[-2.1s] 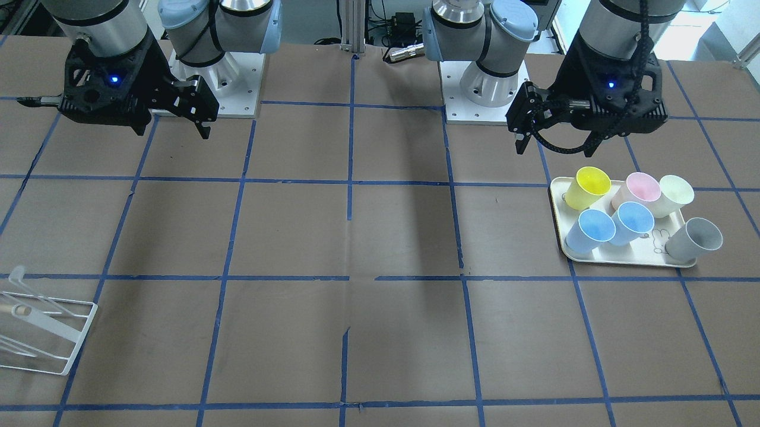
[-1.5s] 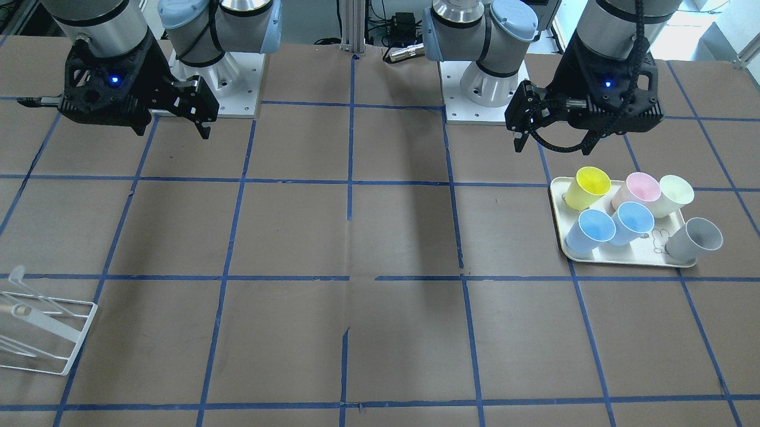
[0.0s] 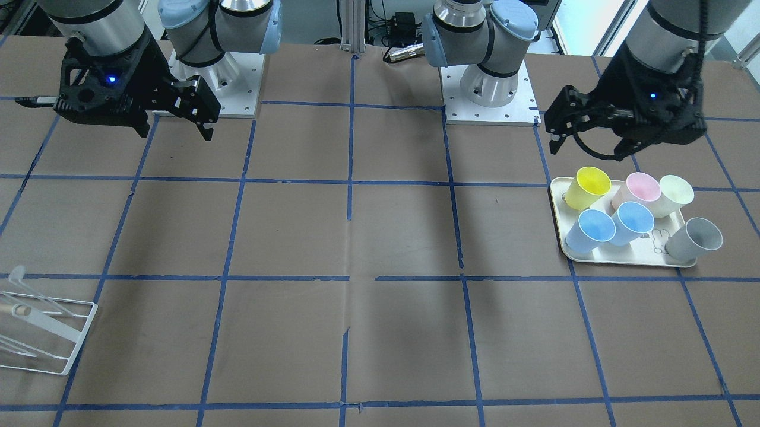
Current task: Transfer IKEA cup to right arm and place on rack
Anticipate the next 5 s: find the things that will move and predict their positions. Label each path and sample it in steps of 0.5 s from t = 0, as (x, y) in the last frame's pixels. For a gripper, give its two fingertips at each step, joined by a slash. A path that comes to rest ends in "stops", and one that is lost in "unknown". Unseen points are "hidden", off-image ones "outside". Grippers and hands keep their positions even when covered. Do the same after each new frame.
light blue cup: (631, 223) (631, 223) (631, 223) (631, 223) (631, 223) (631, 223) (631, 223) (633, 224) (635, 225) (609, 219) (579, 212)
robot's left gripper: (615, 156)/(556, 149) (701, 175)/(650, 167) (697, 210)/(651, 203) (682, 221)/(640, 212) (670, 225)/(631, 216) (665, 228)/(627, 219) (663, 231)/(627, 222) (651, 234)/(630, 228) (646, 233)/(644, 233) (670, 230)/(669, 230) (646, 237)/(645, 236)
robot's right gripper: (205, 135)/(147, 131) (247, 147)/(200, 140) (288, 151)/(250, 144) (318, 148)/(289, 136) (353, 139)/(327, 121) (370, 136)/(344, 116) (399, 127)/(368, 109) (408, 124)/(376, 108) (409, 124)/(376, 108) (410, 125)/(377, 108) (416, 122)/(385, 105)

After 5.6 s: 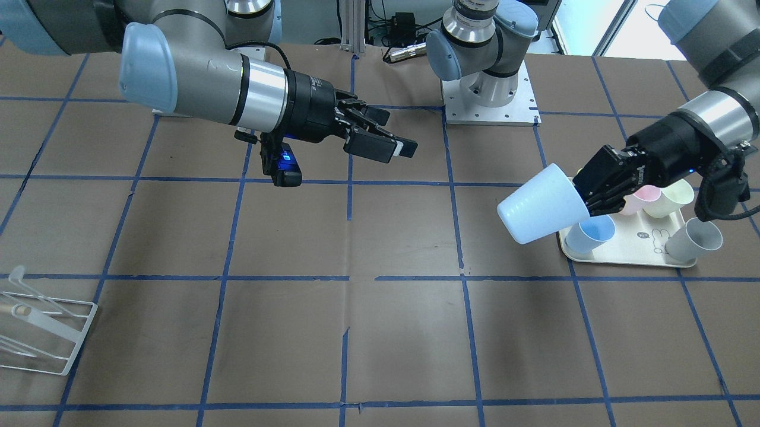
light blue cup: (543, 204) (504, 158) (469, 133) (436, 124) (416, 117) (419, 115) (423, 114) (421, 115) (405, 123) (389, 131) (358, 151)
robot's left gripper: (546, 218)/(546, 217) (499, 173)/(499, 172) (464, 158)/(464, 156) (432, 148)/(432, 146) (414, 136)/(414, 135) (413, 134)/(413, 132) (413, 134)/(413, 131) (418, 148)/(418, 110) (420, 149)/(420, 107) (425, 148)/(425, 104) (429, 152)/(427, 108)
robot's right gripper: (410, 147)/(385, 118) (383, 170)/(366, 134) (365, 176)/(353, 137) (374, 169)/(364, 129) (377, 168)/(369, 127) (393, 159)/(382, 118) (398, 154)/(388, 118) (402, 149)/(393, 119) (393, 155)/(386, 125) (365, 164)/(363, 132) (325, 182)/(330, 147)

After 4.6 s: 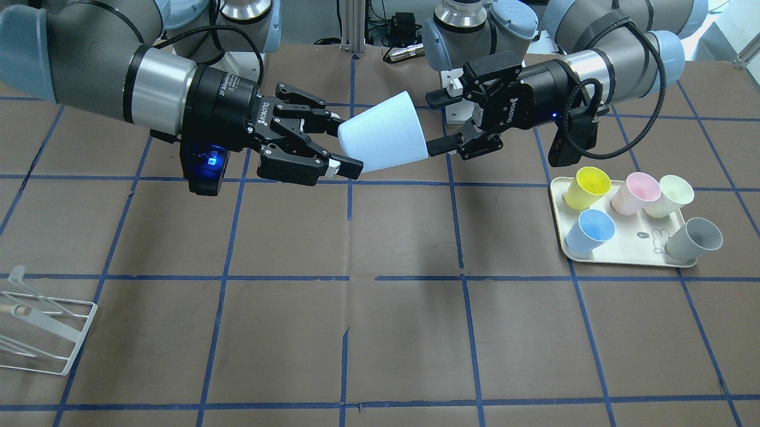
light blue cup: (385, 133) (348, 157) (303, 175) (251, 188) (203, 200) hidden hidden hidden hidden hidden hidden
robot's left gripper: (425, 148)/(426, 103) (432, 160)/(428, 119) (489, 197)/(470, 175) (544, 195)/(503, 191) (581, 160)/(520, 163) (564, 156)/(499, 159) (559, 156)/(495, 157) (566, 146)/(506, 146) stops
robot's right gripper: (357, 168)/(356, 135) (316, 187)/(322, 152) (288, 213)/(292, 183) (250, 213)/(235, 197) (196, 211)/(165, 201) (129, 216)/(86, 211) (37, 255)/outside outside outside outside outside

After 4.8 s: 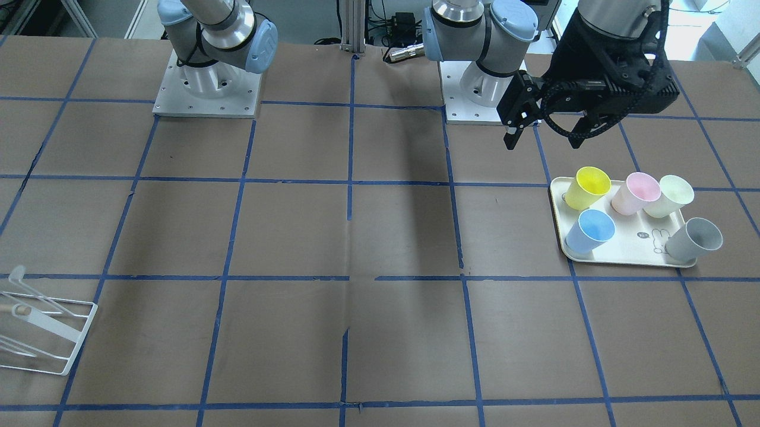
robot's right gripper: outside outside outside outside outside outside outside (17, 243)/outside (147, 191)/(80, 188) (216, 153)/(155, 150) (219, 137)/(161, 134)

